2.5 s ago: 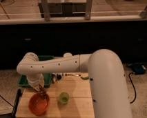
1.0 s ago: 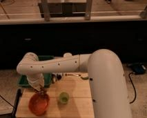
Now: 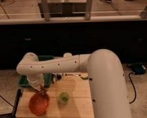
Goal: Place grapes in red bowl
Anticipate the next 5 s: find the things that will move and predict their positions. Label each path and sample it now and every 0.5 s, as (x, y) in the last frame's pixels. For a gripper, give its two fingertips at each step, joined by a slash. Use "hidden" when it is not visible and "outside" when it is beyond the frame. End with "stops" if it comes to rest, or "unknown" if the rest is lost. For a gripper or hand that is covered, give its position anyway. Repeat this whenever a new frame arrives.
bunch of purple grapes: (42, 92) (42, 92) (43, 92) (43, 92) (42, 94) (42, 95) (42, 97) stops
robot's right gripper: (41, 90)/(40, 90) (41, 90)/(41, 91) (41, 89)/(41, 90) (42, 89)/(41, 91) (44, 87)/(37, 96) (46, 86)/(35, 102) (46, 87)/(34, 103) stops

